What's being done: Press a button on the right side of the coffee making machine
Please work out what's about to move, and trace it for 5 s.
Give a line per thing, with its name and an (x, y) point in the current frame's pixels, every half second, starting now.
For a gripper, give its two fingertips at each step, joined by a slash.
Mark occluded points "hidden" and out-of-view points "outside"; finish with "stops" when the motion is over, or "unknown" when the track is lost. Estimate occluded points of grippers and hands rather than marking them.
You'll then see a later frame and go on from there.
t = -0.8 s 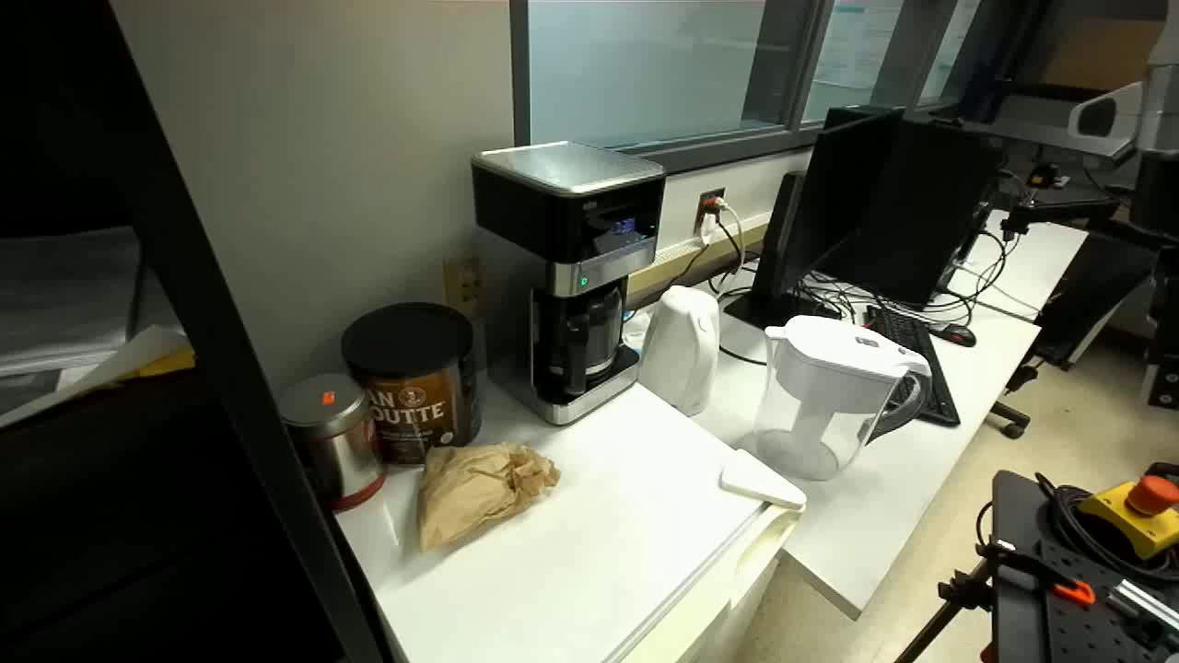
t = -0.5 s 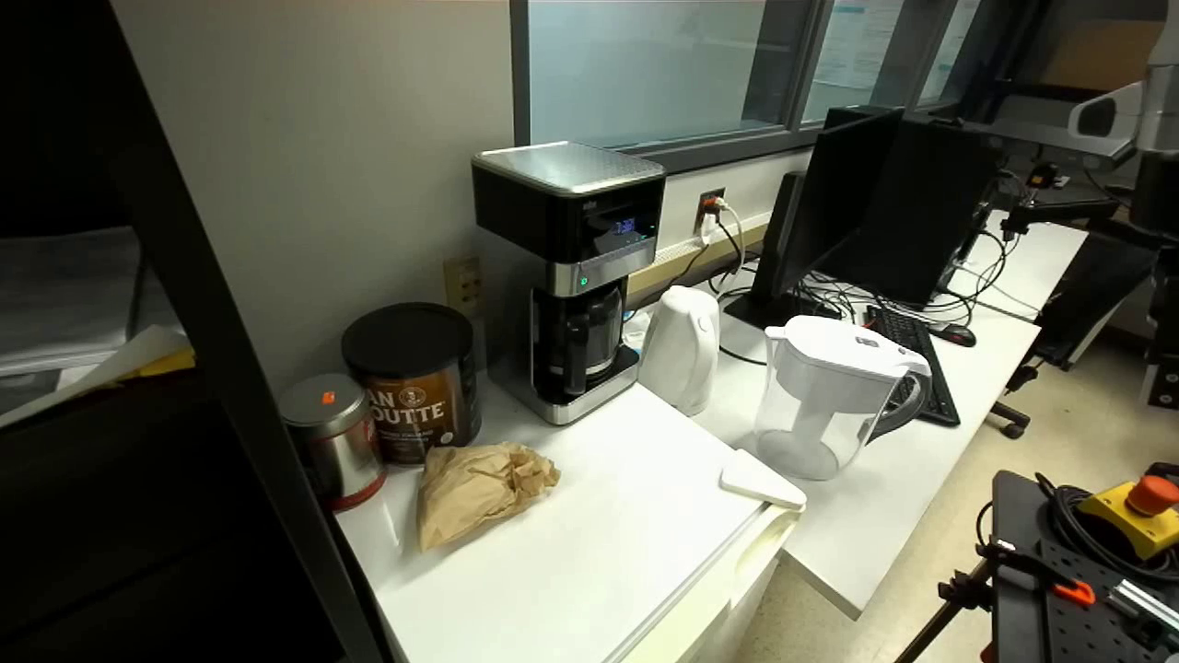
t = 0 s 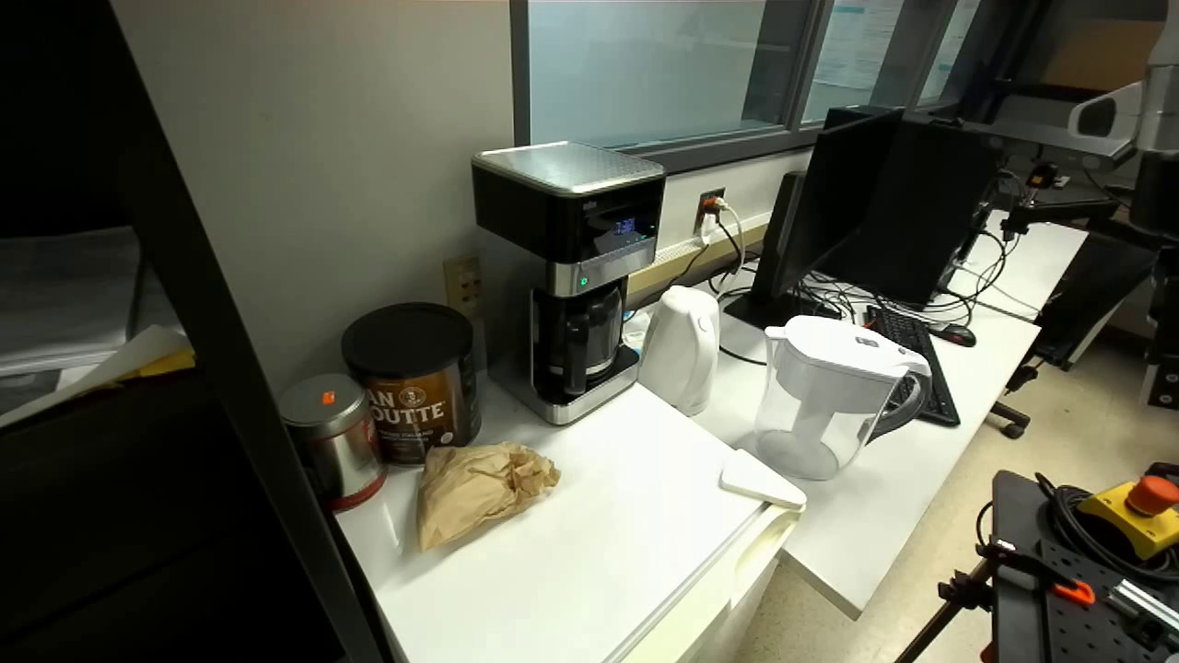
black two-finger gripper: (1153, 400)/(1172, 407) (1143, 396)/(1163, 404) (1081, 372)/(1102, 379) (1006, 331)/(1029, 338) (927, 286)/(953, 291) (855, 254)/(881, 259) (795, 248)/(816, 258) (735, 242)/(750, 256) (695, 244)/(710, 258) (664, 249)/(678, 262) (651, 258)/(664, 271)

